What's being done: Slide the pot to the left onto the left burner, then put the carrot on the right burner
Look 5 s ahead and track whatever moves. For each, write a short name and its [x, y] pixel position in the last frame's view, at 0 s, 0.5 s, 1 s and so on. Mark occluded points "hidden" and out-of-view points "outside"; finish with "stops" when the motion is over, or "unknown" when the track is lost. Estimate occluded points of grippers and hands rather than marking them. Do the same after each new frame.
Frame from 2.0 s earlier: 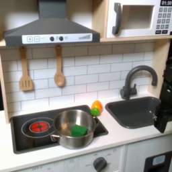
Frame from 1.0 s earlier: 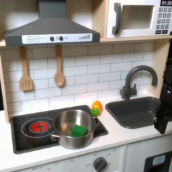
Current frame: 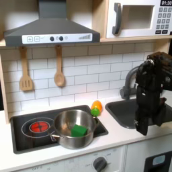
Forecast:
gripper: [151, 126] [139, 120] [129, 116] [122, 111] [114, 106] [107, 106] [99, 109] [95, 111] [94, 112] [92, 110] [87, 110]

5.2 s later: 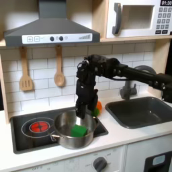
steel pot: [75, 129] [75, 129] [75, 129] [75, 129] [74, 129] [72, 130] [68, 127] [63, 125] [59, 125] [53, 127] [45, 129]
green block: [79, 131] [79, 131] [79, 131] [79, 131] [78, 131] [76, 132] [72, 129] [68, 127] [64, 127] [58, 129] [51, 130]
gripper: [86, 111] [83, 114] [84, 117] [85, 120] [85, 121] [84, 120] [80, 117] [75, 116] [73, 117] [65, 117] [57, 119]

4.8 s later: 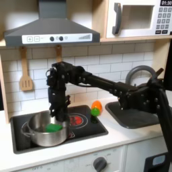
steel pot: [48, 128] [41, 130] [33, 131] [26, 131] [24, 130] [26, 127] [26, 125] [28, 127] [31, 126] stops
green block: [53, 130] [47, 131] [40, 132] [33, 132] [31, 131] [31, 129] [30, 127] [33, 128] [36, 128] stops
gripper: [60, 118] [53, 120] [47, 121] [38, 121] [37, 121] [41, 123] [43, 122] [47, 115] [48, 102] [48, 102] [52, 99]

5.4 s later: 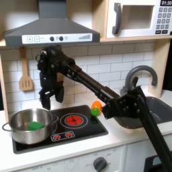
gripper: [52, 102] [59, 104] [70, 102] [77, 103] [81, 103] [84, 102] [87, 103] [91, 103] [94, 104] [96, 103] [96, 103]

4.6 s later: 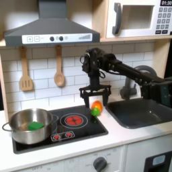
gripper: [96, 103] [97, 103] [99, 104] [99, 104] [97, 105] [96, 105] [96, 107] [100, 108] [99, 108] [95, 110] [94, 111]

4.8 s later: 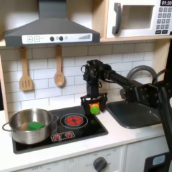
orange toy carrot: [94, 107] [93, 106] [92, 106] [91, 106] [91, 102] [91, 98] [88, 101] [84, 104] [82, 108] [81, 110] [80, 113]
gripper: [94, 111] [94, 111] [94, 111] [94, 111] [93, 104] [93, 103] [90, 106] [87, 109] [85, 112] [83, 113] [82, 117]

